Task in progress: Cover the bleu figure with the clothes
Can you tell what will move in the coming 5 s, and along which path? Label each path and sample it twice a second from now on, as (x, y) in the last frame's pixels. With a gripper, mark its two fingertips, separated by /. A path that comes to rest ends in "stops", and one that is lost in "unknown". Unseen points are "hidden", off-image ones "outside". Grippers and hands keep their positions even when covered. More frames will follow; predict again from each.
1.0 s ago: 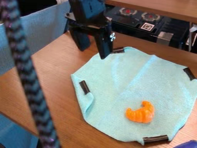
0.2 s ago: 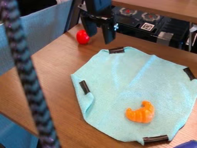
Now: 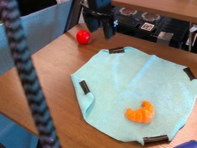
light blue cloth: (133, 94) (133, 94) (133, 94) (133, 94) (133, 94) (133, 94) (133, 93) (132, 91) (132, 93) (132, 98) (133, 101)
orange toy croissant: (141, 113) (141, 113) (141, 113) (141, 113) (141, 113) (141, 113) (141, 112) (140, 109) stops
black robot gripper: (93, 32)/(108, 38) (92, 27)/(105, 37) (98, 31)/(110, 41) (103, 36)/(115, 47) (106, 40)/(119, 51) (108, 44)/(119, 54) (111, 48)/(118, 55) (112, 51)/(115, 52) (115, 57)/(118, 58) (122, 70)/(125, 72) (127, 81)/(131, 83)

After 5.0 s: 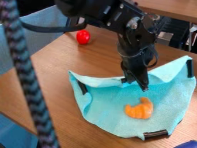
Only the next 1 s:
light blue cloth: (133, 101) (133, 104) (133, 106)
black robot gripper: (127, 81)/(131, 83) (135, 100)/(138, 102) (137, 109)/(147, 120)

